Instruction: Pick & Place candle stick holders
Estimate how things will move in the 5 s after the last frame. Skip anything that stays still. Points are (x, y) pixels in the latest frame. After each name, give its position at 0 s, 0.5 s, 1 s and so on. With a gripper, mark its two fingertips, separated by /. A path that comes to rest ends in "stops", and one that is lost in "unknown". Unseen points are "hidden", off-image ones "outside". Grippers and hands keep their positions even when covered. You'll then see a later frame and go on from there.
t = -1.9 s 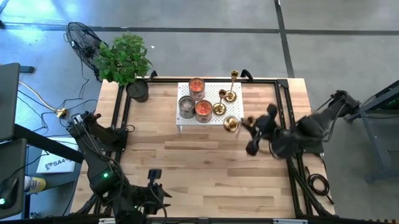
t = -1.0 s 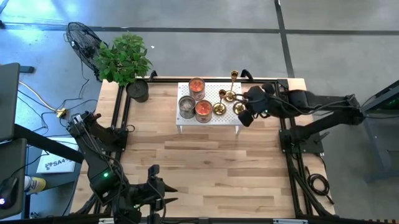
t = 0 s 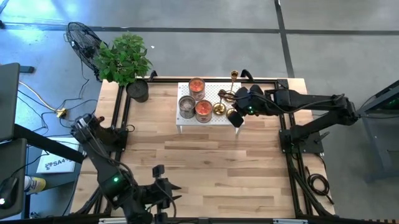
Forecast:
robot's left gripper: (181, 189)/(182, 195) (182, 189)/(183, 196) (182, 189)/(182, 196) (182, 187)/(183, 194) (185, 161)/(186, 167) (187, 147)/(187, 151) (194, 139)/(194, 139) (206, 126)/(206, 126) (203, 124)/(203, 124) (194, 127)/(194, 127) (170, 128)/(170, 128)
robot's right gripper: (232, 105)/(233, 104) (230, 108)/(234, 102) (238, 107)/(243, 101) (265, 112)/(269, 107) (275, 123)/(278, 119) (263, 137)/(266, 133) (246, 133)/(246, 132) (252, 129)/(252, 129) (264, 126)/(264, 126) (266, 128)/(266, 128) (263, 130)/(263, 130)

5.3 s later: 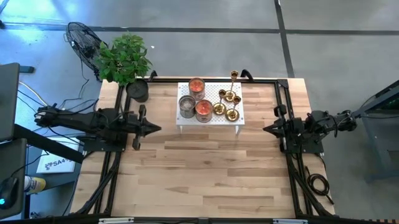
robot's left gripper: (162, 128)/(162, 128) (157, 129)/(157, 129) (154, 129)/(154, 129) (156, 130)/(156, 130) (156, 131)/(156, 131) (156, 131)/(156, 131) (157, 133)/(157, 133) (157, 135)/(157, 135) (158, 131)/(158, 131) stops
robot's right gripper: (263, 129)/(263, 129) (262, 129)/(262, 129) (262, 130)/(262, 130) (264, 129)/(264, 129) (261, 131)/(261, 131) (255, 131)/(255, 131) (254, 129)/(254, 129) (253, 130)/(253, 130) (253, 124)/(253, 124) stops

